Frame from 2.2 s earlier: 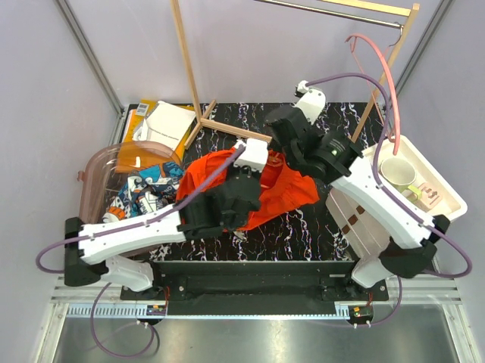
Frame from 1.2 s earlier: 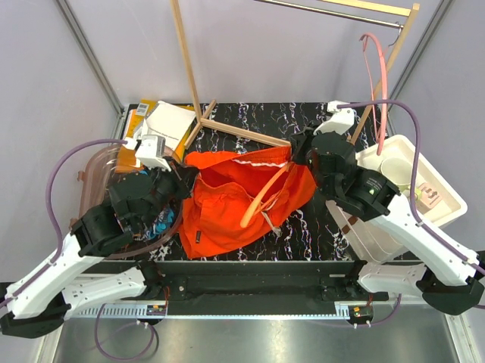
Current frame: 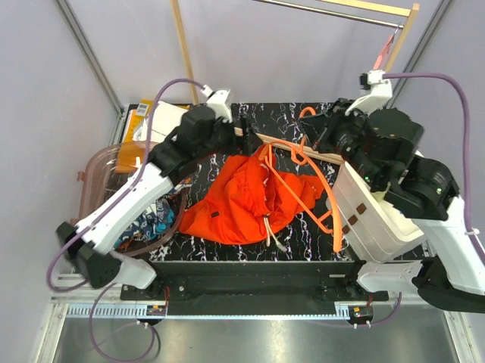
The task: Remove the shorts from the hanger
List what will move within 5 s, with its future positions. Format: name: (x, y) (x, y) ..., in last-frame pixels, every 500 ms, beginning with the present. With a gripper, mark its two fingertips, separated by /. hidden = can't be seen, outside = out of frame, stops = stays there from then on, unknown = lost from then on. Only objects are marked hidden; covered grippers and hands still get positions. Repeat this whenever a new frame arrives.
orange plastic hanger: (305, 177) (293, 174) (285, 172) (273, 173) (261, 169) (254, 145) (261, 96) (271, 55) (277, 38) (280, 37) (271, 45)
robot's left gripper: (239, 138)/(262, 141) (254, 171)/(266, 182) (270, 181)/(291, 200) (270, 176)/(284, 184) (265, 173)/(267, 174) (238, 162)/(240, 162) (237, 100)/(237, 99) (241, 62)/(242, 61) (247, 53)/(248, 52) (253, 50)/(253, 48) (250, 64)/(254, 59)
robot's right gripper: (302, 119)/(303, 119) (288, 121)/(290, 121) (295, 118)/(297, 118) (291, 122)/(292, 123) (287, 128)/(289, 128) (286, 130)/(318, 132) (327, 134)/(355, 137) (333, 136)/(360, 139) (336, 136)/(364, 140) (339, 136)/(366, 140) (327, 138)/(355, 141)

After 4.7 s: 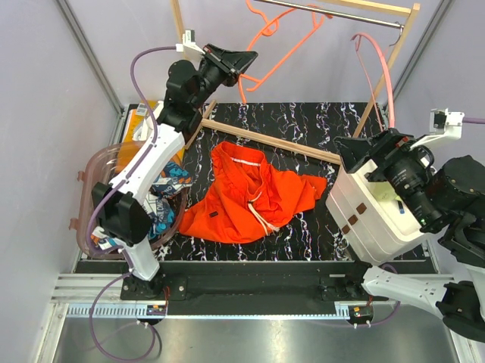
orange shorts: (249, 198) (249, 198) (249, 198) (249, 198) (247, 202) (227, 234) (229, 234) (230, 234) (230, 235) (231, 234) (216, 211)
orange plastic hanger: (279, 41) (262, 50) (272, 53) (274, 53) (264, 51) (269, 44) (266, 46) (265, 51) (270, 54) (279, 52) (275, 54)
pink plastic hanger: (379, 85) (378, 85) (376, 85) (371, 85) (367, 85) (366, 85) (368, 85) (371, 85) (375, 85) stops
robot's left gripper: (255, 54)/(255, 53) (238, 80)/(252, 71) (179, 143)/(200, 144) (178, 188)/(198, 188) (177, 198)/(197, 198) (171, 196)/(192, 197) (188, 203)/(207, 205) (225, 216)/(247, 230) (224, 203)/(247, 215) (241, 222)/(245, 224) (226, 180)/(226, 180)
robot's right gripper: (335, 137)/(363, 141) (313, 139)/(343, 140) (244, 182)/(273, 173) (249, 235)/(272, 222) (252, 233)/(252, 233) (241, 178)/(241, 178) (254, 182)/(257, 182) (252, 183)/(279, 179) (265, 181)/(292, 178) (269, 189)/(297, 186) (277, 185)/(305, 183)

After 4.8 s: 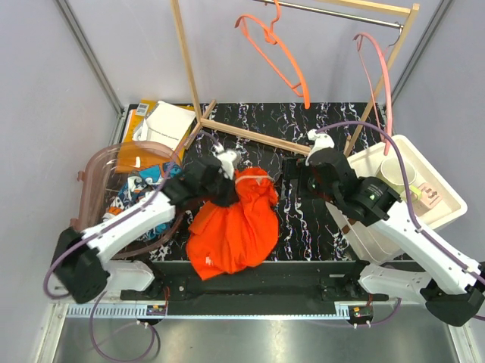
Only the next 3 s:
orange shorts: (233, 225) (175, 180) (143, 184) (134, 184) (142, 193) (139, 197) (132, 195)
orange plastic hanger: (277, 53) (270, 55) (271, 53) (266, 52) (267, 47) stops
robot's left gripper: (237, 199)/(237, 199) (169, 144)/(169, 144) (105, 148)/(106, 148) (90, 162)/(90, 162) (109, 187)/(114, 181) (97, 190)/(113, 164) (168, 168)/(191, 158)
robot's right gripper: (276, 185)/(304, 183) (277, 184)/(305, 182) (276, 185)/(304, 183) (274, 187)/(301, 185) (270, 190)/(296, 188) stops

